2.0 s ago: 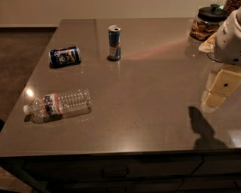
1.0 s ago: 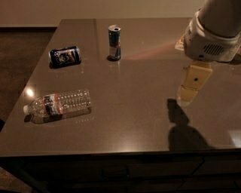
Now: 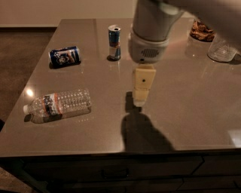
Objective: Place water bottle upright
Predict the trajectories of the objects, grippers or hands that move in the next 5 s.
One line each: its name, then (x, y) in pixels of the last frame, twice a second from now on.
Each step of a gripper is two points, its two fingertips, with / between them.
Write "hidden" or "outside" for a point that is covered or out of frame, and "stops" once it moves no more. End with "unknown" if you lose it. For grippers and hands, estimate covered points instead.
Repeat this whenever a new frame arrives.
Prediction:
clear plastic water bottle: (59, 104) (59, 104) (59, 104) (59, 104) (59, 104) (59, 104) (59, 104) (59, 104) (59, 104) (60, 98) (62, 93)
robot gripper: (139, 105)/(134, 51) (117, 109)/(113, 55) (98, 113)/(94, 60) (90, 114)/(86, 62) (79, 115)/(75, 63) (70, 118)/(66, 66) (59, 122)/(56, 70) (54, 125)/(52, 74) (50, 126)/(48, 77) (52, 116)/(51, 83) (53, 106)/(54, 89)

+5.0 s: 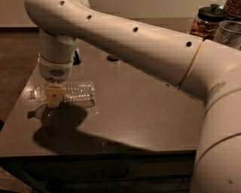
clear plastic water bottle: (62, 93) (66, 84) (70, 77) (74, 66) (78, 56) (81, 52) (80, 52) (84, 51) (87, 50) (91, 53) (94, 55)
robot gripper: (53, 106)/(54, 89) (56, 96)/(57, 80) (59, 88)/(61, 72) (62, 76)/(63, 61) (63, 63)/(65, 49) (65, 56)/(68, 44) (64, 57)/(67, 44) (67, 52)/(71, 40) (70, 47)/(77, 38) (75, 47)/(83, 39) (79, 47)/(90, 41)

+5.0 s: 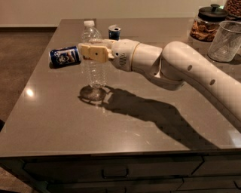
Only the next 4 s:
clear plastic water bottle: (94, 55) (95, 57) (94, 58) (93, 60) (92, 63) stops
robot gripper: (79, 47)/(90, 41) (80, 48)/(92, 42) (80, 49)/(93, 42) (79, 50)/(93, 44) (78, 52)/(93, 46) (79, 53)/(95, 46) (79, 54)/(95, 47) (77, 59)/(103, 49) (71, 70)/(120, 53)

